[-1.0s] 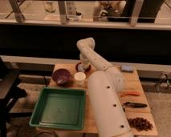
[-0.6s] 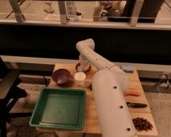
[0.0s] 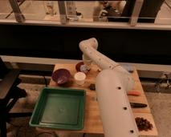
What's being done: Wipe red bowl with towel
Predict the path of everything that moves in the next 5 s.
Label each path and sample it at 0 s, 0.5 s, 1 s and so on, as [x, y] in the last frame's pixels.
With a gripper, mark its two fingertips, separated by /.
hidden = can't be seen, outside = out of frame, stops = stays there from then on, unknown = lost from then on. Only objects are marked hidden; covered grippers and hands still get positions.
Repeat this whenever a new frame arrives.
light blue towel: [84, 68] [85, 67] [83, 67] [81, 68] [82, 68] [85, 68] [85, 67] [83, 67] stops
robot's right gripper: [87, 68]/[87, 68] [88, 67]/[88, 66] [85, 66]/[85, 66] [84, 67]/[83, 67] [85, 68]/[84, 68] [88, 68]/[87, 67] [88, 66]/[88, 66] [85, 67]/[85, 66] [86, 67]/[85, 66] [87, 68]/[82, 64] [89, 70]/[79, 61]

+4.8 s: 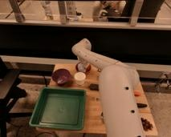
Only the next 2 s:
robot's right gripper: [89, 70]/[80, 62] [90, 71]/[80, 61] [89, 70]/[80, 60] [90, 68]/[81, 58] [91, 67]/[82, 56]

